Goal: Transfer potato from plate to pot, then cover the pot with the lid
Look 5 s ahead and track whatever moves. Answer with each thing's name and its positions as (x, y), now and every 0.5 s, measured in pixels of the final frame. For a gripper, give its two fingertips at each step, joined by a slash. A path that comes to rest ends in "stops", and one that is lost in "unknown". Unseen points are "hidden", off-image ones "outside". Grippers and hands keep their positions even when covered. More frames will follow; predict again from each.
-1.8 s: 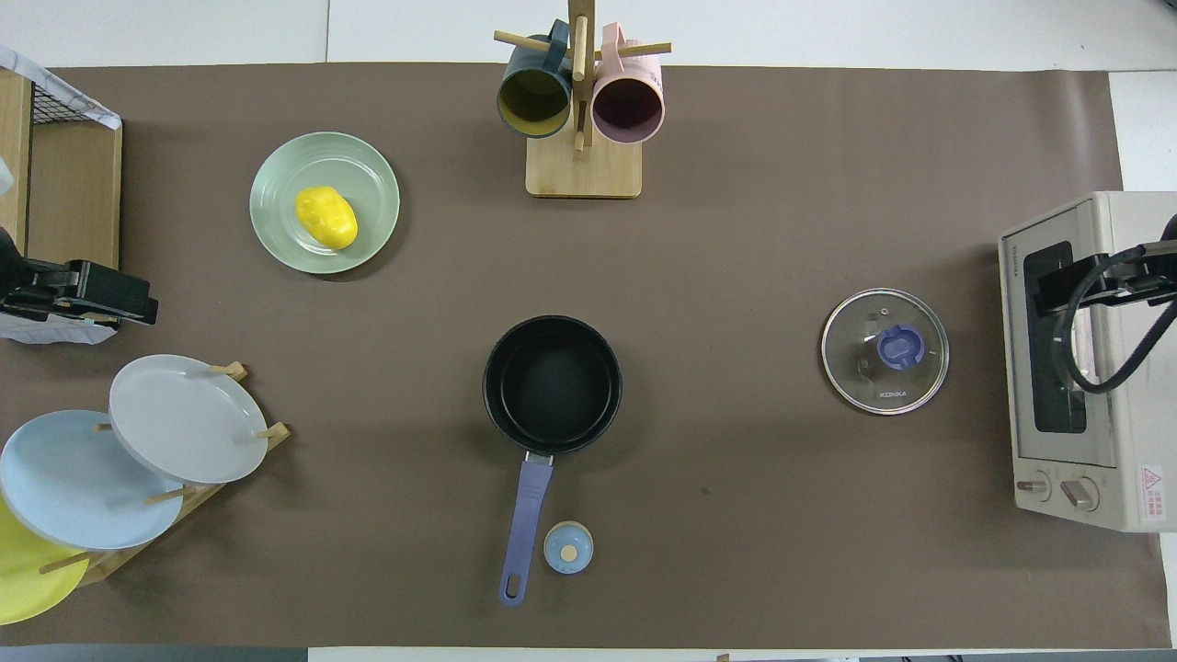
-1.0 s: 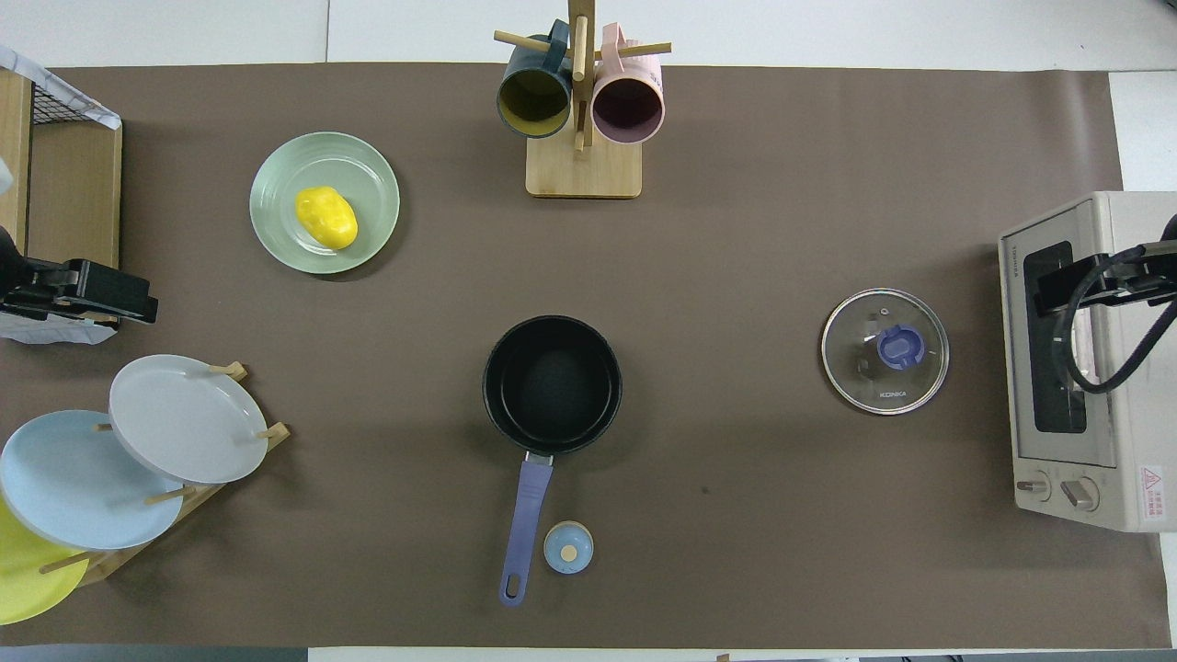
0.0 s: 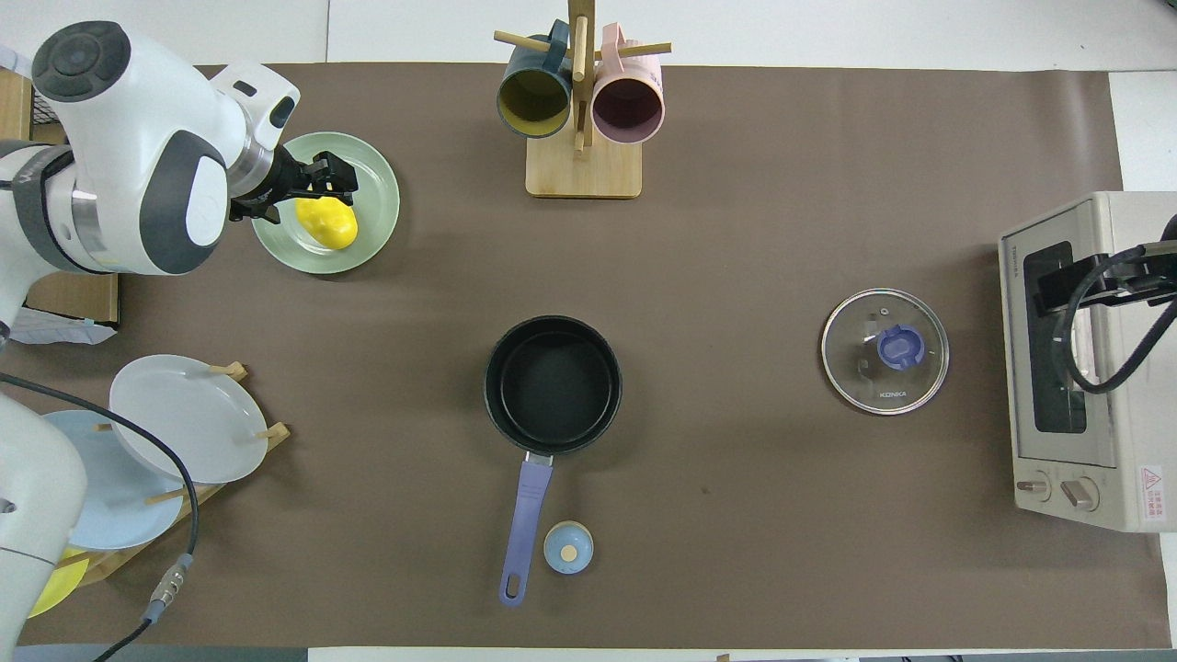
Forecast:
yellow potato: (326, 217) (326, 217) (326, 217) (323, 214) (315, 211) (376, 280) hidden hidden hidden hidden hidden
robot's left gripper: (343, 195)/(276, 212) (349, 194)/(286, 217) (355, 199)/(295, 223) (347, 207)/(305, 224) (320, 184)/(274, 202) (427, 280)/(369, 298) (557, 377)/(507, 389) (575, 393)/(528, 401) (576, 396)/(530, 399) (579, 399)/(533, 400) (586, 398)/(520, 397)
robot's right gripper: (1147, 292)/(1043, 304) (1147, 292)/(1043, 304) (1147, 292)/(1043, 304) (1147, 292)/(1043, 304) (1147, 292)/(1043, 304) (1147, 292)/(1043, 304) (1147, 293)/(1043, 304) (1126, 279)/(1025, 291) (1020, 249)/(936, 262) (944, 272)/(874, 289) (927, 306)/(862, 325)

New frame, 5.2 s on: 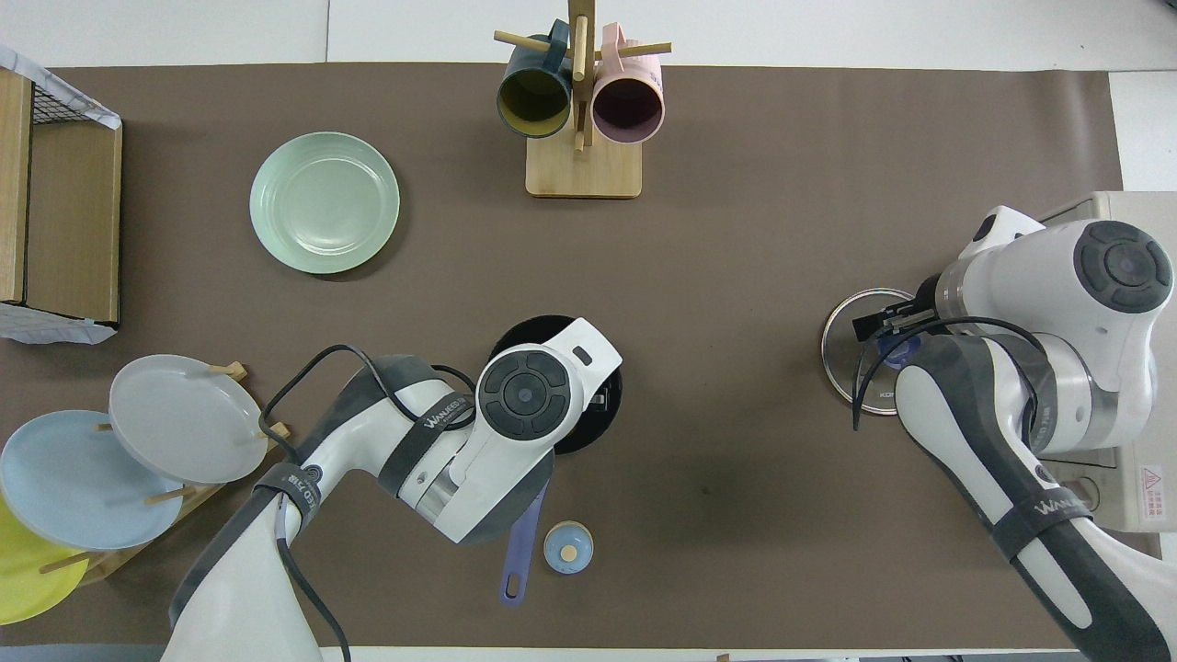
glass lid with blue knob: (885, 351) (885, 351) (885, 351) (885, 351) (885, 351) (886, 351) (876, 341) (855, 322) (805, 317) (628, 363) (567, 375)
robot's left gripper: (584, 396)/(518, 395) (540, 363)/(466, 364) (380, 288)/(291, 296) (187, 289)/(86, 289) (143, 315)/(33, 314) (155, 324)/(49, 322) (166, 316)/(61, 314) stops
robot's right gripper: (928, 307)/(862, 326) (924, 309)/(859, 328) (919, 321)/(855, 339) (934, 328)/(872, 348) (932, 334)/(872, 354) (919, 338)/(872, 354) (915, 336)/(873, 350) (914, 303)/(867, 318) (795, 311)/(741, 317) (666, 364)/(610, 363) (598, 386)/(545, 384)

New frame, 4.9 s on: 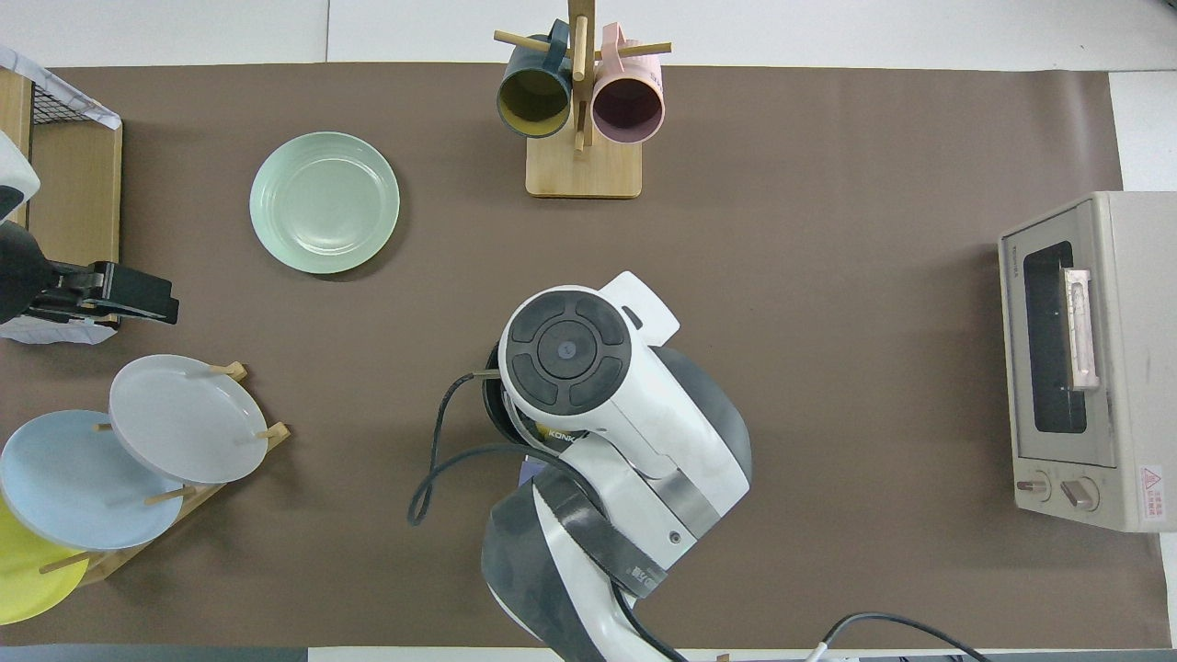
robot's right gripper: (608, 384)/(554, 382) (590, 381)/(537, 378) (579, 382)/(529, 380) (579, 381)/(529, 379) (577, 383)/(527, 381) (576, 381)/(526, 380) (576, 381)/(526, 380) (586, 379)/(521, 376) (632, 344)/(554, 336) (831, 289)/(740, 289) (978, 290)/(878, 299)

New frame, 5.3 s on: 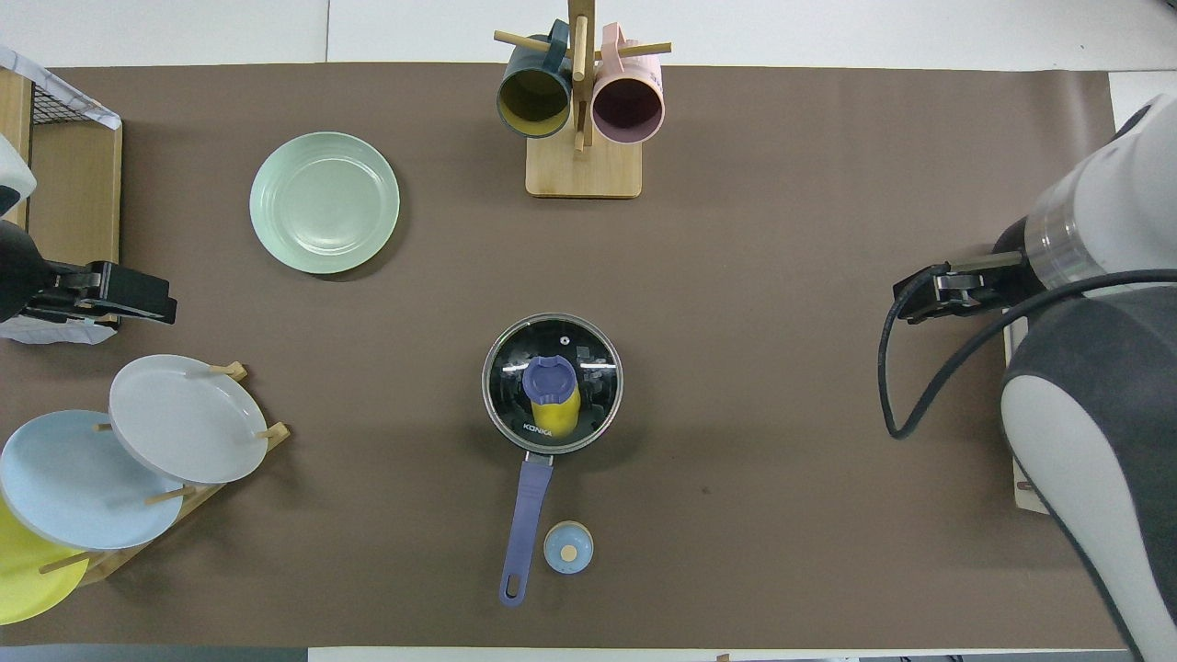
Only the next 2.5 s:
robot's right gripper: (1019, 302)/(913, 311) (1099, 301)/(990, 310) (1111, 305)/(1005, 310) stops

